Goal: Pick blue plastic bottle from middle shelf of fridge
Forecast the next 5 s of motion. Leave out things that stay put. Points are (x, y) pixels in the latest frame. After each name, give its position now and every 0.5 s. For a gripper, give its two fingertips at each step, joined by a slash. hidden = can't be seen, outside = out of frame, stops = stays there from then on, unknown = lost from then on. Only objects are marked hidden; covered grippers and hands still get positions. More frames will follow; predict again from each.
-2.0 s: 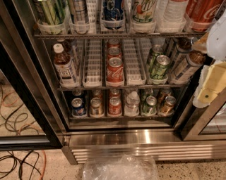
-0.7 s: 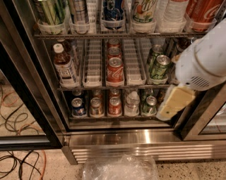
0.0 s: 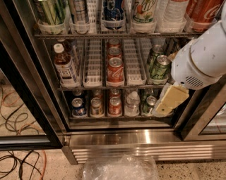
robot gripper with yellow fingers: (155, 114)/(169, 57) (140, 118)/(156, 61) (115, 119)/(136, 63) (92, 110)/(119, 54) (88, 108)/(117, 52) (85, 102)/(120, 58) (83, 97)/(122, 63) (78, 97)/(118, 66) (76, 98)/(117, 66) (70, 100)/(112, 68) (55, 104)/(98, 71)

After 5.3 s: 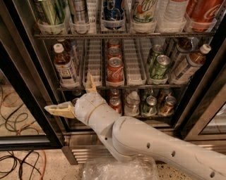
robot gripper with yellow fingers: (46, 108)/(89, 73) (50, 107)/(92, 75) (52, 104)/(90, 76) (55, 96)/(82, 76) (54, 88)/(72, 75) (49, 89)/(74, 70) (47, 87)/(75, 66) (48, 83)/(76, 63) (48, 79)/(77, 59) (50, 75)/(74, 59) (52, 72)/(71, 59)

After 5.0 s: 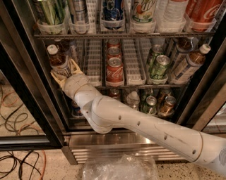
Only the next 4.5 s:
blue-labelled tea bottle with white cap: (62, 68) (63, 69) (62, 70) (60, 70) (58, 71) (72, 77) (85, 87) (82, 89) (84, 93) (87, 96)
second blue-labelled tea bottle: (68, 56) (69, 56) (68, 59) (67, 63) (65, 67) stops
third blue-labelled tea bottle: (73, 49) (73, 49) (72, 51) (71, 53) (70, 56) stops
robot gripper with yellow fingers: (52, 72)/(71, 59) (53, 72)/(72, 60) (51, 73)/(71, 59) (48, 74)/(68, 59) (44, 76)/(65, 59) (62, 84)/(80, 65) (75, 94)/(94, 75) (72, 95)/(89, 75) (73, 99)/(90, 79) (75, 103)/(93, 83)

